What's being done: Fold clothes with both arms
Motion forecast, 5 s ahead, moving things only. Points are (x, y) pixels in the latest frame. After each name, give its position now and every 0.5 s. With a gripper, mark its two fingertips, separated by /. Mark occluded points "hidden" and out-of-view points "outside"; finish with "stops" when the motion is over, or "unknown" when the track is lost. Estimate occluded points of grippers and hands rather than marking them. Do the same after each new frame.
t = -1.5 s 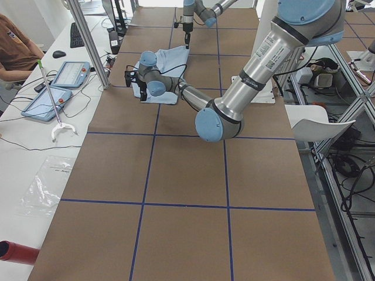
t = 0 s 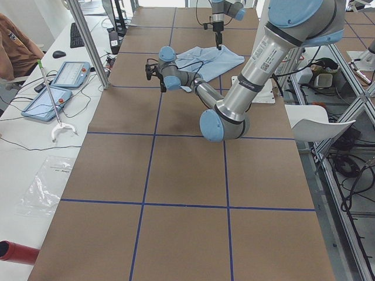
light blue shirt: (203, 66) (203, 66) (203, 66) (203, 66) (203, 66) (203, 66) (201, 68) (199, 70) (196, 72) (189, 75) (179, 79)
robot's left gripper: (162, 91)/(160, 79) (182, 89)/(179, 77) (192, 91)/(188, 82) (193, 91)/(190, 83) (192, 91)/(190, 85) (192, 91)/(190, 85) (192, 89)/(190, 85) (189, 85)/(189, 85) (174, 87)/(174, 87) (154, 94)/(154, 94) (138, 94)/(138, 94)
robot's right gripper: (221, 50)/(219, 48) (201, 39)/(201, 38) (197, 35)/(198, 35) stops

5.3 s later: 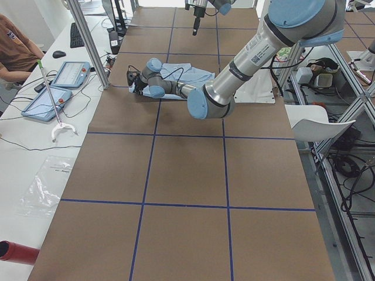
robot's left gripper: (135, 92)/(135, 92) (134, 95)/(133, 88) (135, 102)/(135, 89) (150, 99)/(150, 86) (165, 96)/(165, 82) (170, 96)/(169, 82) (172, 97)/(172, 84) (173, 97)/(172, 83) (174, 96)/(173, 83) (177, 95)/(176, 82) (178, 95)/(176, 81)
robot's right gripper: (194, 36)/(195, 35) (192, 38)/(193, 37) (191, 44)/(192, 42) (193, 57)/(193, 52) (198, 73)/(196, 65) (202, 79)/(199, 70) (204, 80)/(201, 71) (205, 80)/(202, 72) (205, 80)/(201, 72) (201, 77)/(198, 69) (200, 74)/(197, 65)

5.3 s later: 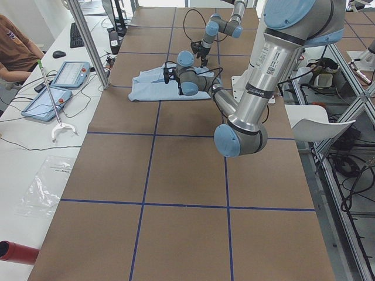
robot's left gripper: (180, 93)/(179, 80) (180, 92)/(179, 79) (180, 93)/(179, 80) (180, 95)/(179, 82) (180, 96)/(179, 83) (180, 96)/(178, 83) (180, 95)/(179, 82) (180, 93)/(179, 80) (180, 92)/(179, 79) (187, 92)/(185, 79) (206, 93)/(202, 82)
robot's right gripper: (202, 67)/(198, 58) (198, 59)/(195, 51) (189, 65)/(185, 57) (182, 73)/(178, 64) (182, 74)/(178, 64) (183, 74)/(179, 64) (180, 71)/(176, 61) (170, 56)/(167, 47) (169, 53)/(165, 44) (181, 49)/(178, 42) (190, 48)/(188, 42)

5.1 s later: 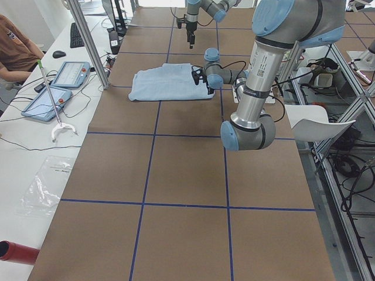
robot's left gripper: (208, 94)/(204, 83) (215, 98)/(211, 88) (213, 99)/(209, 92) (211, 98)/(209, 92) (210, 94)/(210, 94) (208, 91)/(208, 91) stops
robot's right gripper: (191, 48)/(189, 42) (192, 49)/(190, 43) (192, 49)/(190, 43) (192, 49)/(190, 43) (193, 51)/(191, 45) (198, 60)/(200, 54) (201, 69)/(208, 64) (203, 74)/(211, 69) (206, 75)/(213, 70) stops

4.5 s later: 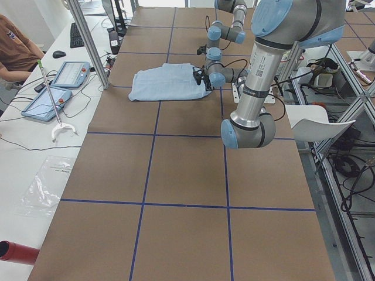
light blue shirt: (172, 83) (172, 83) (172, 83) (172, 83) (172, 83) (172, 83) (172, 83) (172, 83) (172, 83) (177, 83) (186, 82)
robot's left gripper: (207, 90)/(206, 90) (207, 90)/(207, 90) (207, 90)/(206, 89) (207, 90)/(207, 89) (207, 89)/(207, 89) (206, 90)/(206, 89) (206, 90)/(206, 90) (206, 90)/(206, 90) (206, 90)/(206, 90) (207, 88)/(207, 88) (214, 82)/(214, 82)
robot's right gripper: (205, 77)/(213, 72) (204, 78)/(212, 72) (205, 78)/(212, 72) (207, 79)/(214, 73) (207, 79)/(215, 73) (207, 78)/(213, 74) (207, 78)/(211, 74) (207, 77)/(211, 74) (209, 75)/(210, 75) (210, 72)/(210, 72) (218, 68)/(218, 68)

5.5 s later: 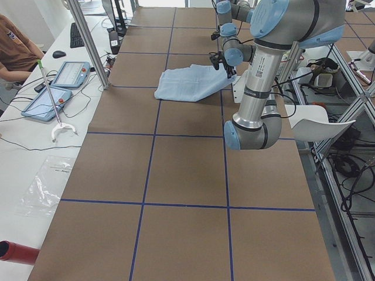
light blue shirt: (194, 81) (191, 82) (188, 83) (185, 83) stops
robot's left gripper: (229, 78)/(229, 78) (227, 75)/(227, 75) (203, 75)/(202, 75) (183, 80)/(183, 80) (174, 83)/(174, 83) (167, 87)/(167, 87) (167, 88)/(167, 88) (161, 89)/(159, 83) (154, 101)/(151, 88) (146, 122)/(147, 109) (137, 157)/(144, 142)
robot's right gripper: (231, 61)/(231, 61) (221, 61)/(221, 61) (200, 59)/(200, 59) (186, 62)/(186, 62) (178, 65)/(178, 65) (174, 69)/(174, 69) (172, 71)/(172, 71) (167, 69)/(171, 66) (165, 65)/(171, 60) (159, 47)/(161, 41) (164, 29)/(164, 23)

